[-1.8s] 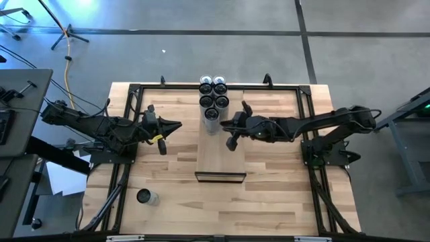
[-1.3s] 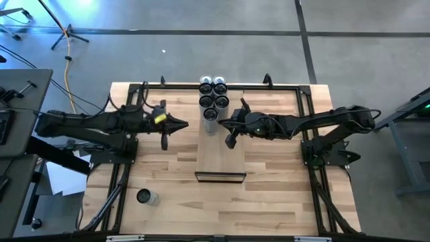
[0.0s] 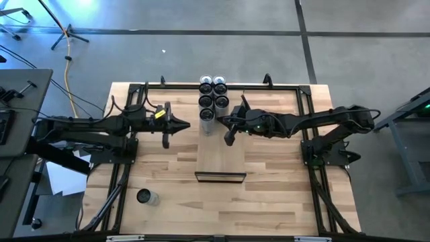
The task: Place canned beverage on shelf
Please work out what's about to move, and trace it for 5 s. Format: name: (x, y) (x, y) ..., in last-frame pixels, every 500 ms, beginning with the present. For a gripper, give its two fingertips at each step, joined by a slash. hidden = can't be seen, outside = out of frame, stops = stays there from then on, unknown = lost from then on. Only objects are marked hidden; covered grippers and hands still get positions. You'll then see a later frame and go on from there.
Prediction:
robot's left gripper: (190, 125)/(190, 125) (193, 119)/(193, 119) (198, 123)/(198, 123) (199, 122)/(199, 122) (190, 119)/(190, 119) (182, 130)/(182, 130) (159, 161)/(157, 163) (137, 198)/(133, 205) (143, 192)/(137, 204) (152, 188)/(146, 204) (146, 179)/(139, 200)
robot's right gripper: (218, 118)/(218, 118) (216, 119)/(216, 119) (214, 120)/(214, 120) (215, 120)/(215, 120) (221, 118)/(221, 118) (226, 116)/(226, 116) (227, 114)/(227, 114) (233, 125)/(233, 125) (235, 128)/(235, 128) (237, 133)/(237, 133) (237, 133)/(237, 133)

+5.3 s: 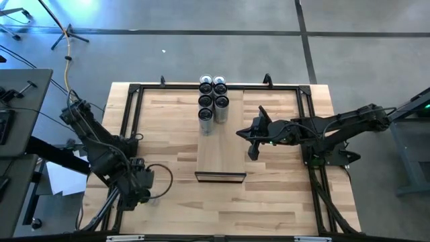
silver can with black lid: (148, 197) hidden hidden hidden (157, 191) (187, 169) (212, 149) (216, 145) stops
robot's left gripper: (141, 180)/(137, 202) (144, 183)/(140, 203) (147, 187)/(143, 207) (148, 188)/(145, 206) (147, 194)/(143, 206) (181, 154)/(177, 168) (208, 137)/(206, 149) (210, 137)/(208, 149) (214, 141)/(212, 153) stops
robot's right gripper: (237, 133)/(237, 133) (238, 135)/(238, 135) (238, 135)/(238, 135) (238, 135)/(238, 135) (238, 135)/(238, 135) (246, 133)/(246, 133) (256, 131)/(256, 131) (239, 144)/(239, 144) (231, 155)/(231, 155) (230, 153)/(230, 153) (223, 155)/(223, 155)

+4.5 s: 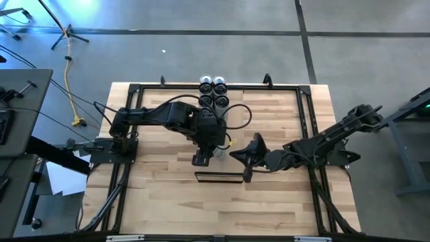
robot's left gripper: (214, 140)/(213, 153) (215, 141)/(213, 155) (215, 137)/(212, 157) (205, 127)/(203, 149) (202, 131)/(203, 155) (196, 145)/(206, 162) (204, 144)/(220, 157) (206, 140)/(223, 150) (211, 143)/(219, 149) (215, 141)/(221, 150) (222, 140)/(223, 150)
robot's right gripper: (230, 153)/(230, 153) (223, 155)/(223, 155) (223, 154)/(223, 154) (228, 146)/(228, 146) (233, 144)/(233, 144) (235, 145)/(235, 145) (242, 141)/(242, 141) (243, 140)/(243, 140) (243, 138)/(243, 138) (243, 143)/(243, 143) (243, 145)/(243, 145)

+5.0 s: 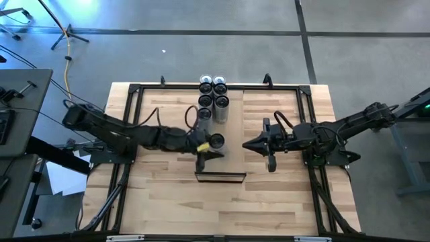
silver can with black lid: (205, 121) (217, 128) (230, 136) stops
silver can with black lid: (218, 145) (215, 148) (213, 151) stops
robot's left gripper: (222, 140)/(223, 150) (222, 144)/(221, 155) (218, 146)/(218, 157) (216, 149)/(215, 162) (214, 143)/(213, 161) (210, 133)/(209, 152) (192, 109)/(196, 127) (181, 99)/(190, 112) (182, 88)/(190, 103) (182, 79)/(191, 92) (188, 82)/(197, 93)
robot's right gripper: (243, 145)/(243, 145) (239, 146)/(239, 146) (239, 144)/(239, 144) (240, 146)/(240, 146) (240, 148)/(240, 140) (241, 147)/(242, 135) (246, 148)/(247, 135) (255, 157)/(256, 142) (250, 144)/(255, 128) (252, 151)/(255, 134) (259, 147)/(261, 131)

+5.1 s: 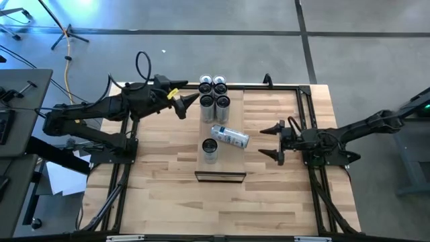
silver can with black lid: (230, 136) (230, 136) (230, 136) (230, 136) (230, 136) (229, 136) (232, 134) (239, 124) (239, 125) (239, 127) (238, 132)
robot's left gripper: (189, 82)/(198, 93) (189, 81)/(198, 91) (189, 81)/(198, 91) (189, 82)/(199, 93) (190, 89)/(199, 101) (189, 88)/(198, 102) (186, 78)/(195, 96) (186, 70)/(195, 86) (204, 95)/(205, 115) (206, 96)/(210, 115) (221, 105)/(222, 125)
robot's right gripper: (259, 149)/(260, 132) (250, 150)/(251, 132) (247, 152)/(247, 134) (247, 151)/(247, 134) (244, 150)/(246, 131) (238, 147)/(240, 133) (240, 143)/(241, 132) (244, 128)/(247, 116) (241, 130)/(245, 120) (242, 131)/(246, 122) (241, 134)/(245, 125)

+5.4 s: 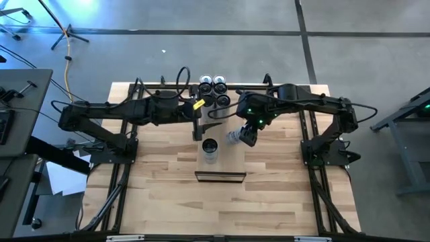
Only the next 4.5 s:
robot's left gripper: (219, 101)/(221, 121) (218, 99)/(221, 119) (220, 104)/(223, 123) (223, 115)/(223, 116) (222, 111)/(222, 111) (218, 108)/(218, 108) (207, 96)/(207, 96) (196, 91)/(196, 91) (192, 88)/(192, 88) (196, 93)/(196, 93)
robot's right gripper: (240, 136)/(245, 127) (237, 139)/(242, 129) (238, 138)/(242, 128) (238, 139)/(242, 128) (233, 136)/(237, 126) (232, 135)/(236, 124) (230, 134)/(233, 123) (224, 132)/(228, 118) (227, 117)/(229, 98) (259, 127)/(264, 109)

